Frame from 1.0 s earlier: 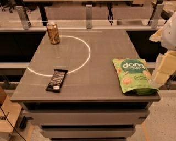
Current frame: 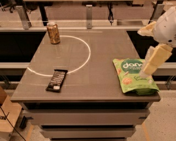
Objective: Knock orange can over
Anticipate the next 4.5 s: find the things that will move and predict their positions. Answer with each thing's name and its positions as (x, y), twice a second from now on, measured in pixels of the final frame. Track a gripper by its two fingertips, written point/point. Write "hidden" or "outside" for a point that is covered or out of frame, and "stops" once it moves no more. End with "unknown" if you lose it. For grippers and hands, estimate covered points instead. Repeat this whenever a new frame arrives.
green chip bag: (135, 76) (135, 76) (135, 76) (135, 76) (135, 76) (135, 76) (135, 76) (135, 76) (135, 76) (126, 70)
robot gripper: (138, 32)/(142, 75) (124, 26)/(127, 66) (116, 24)/(119, 63) (108, 22)/(107, 59) (98, 20)/(95, 53) (91, 19)/(87, 50) (86, 20)/(82, 49) (80, 20)/(76, 48) (70, 20)/(66, 46) (59, 18)/(55, 42)

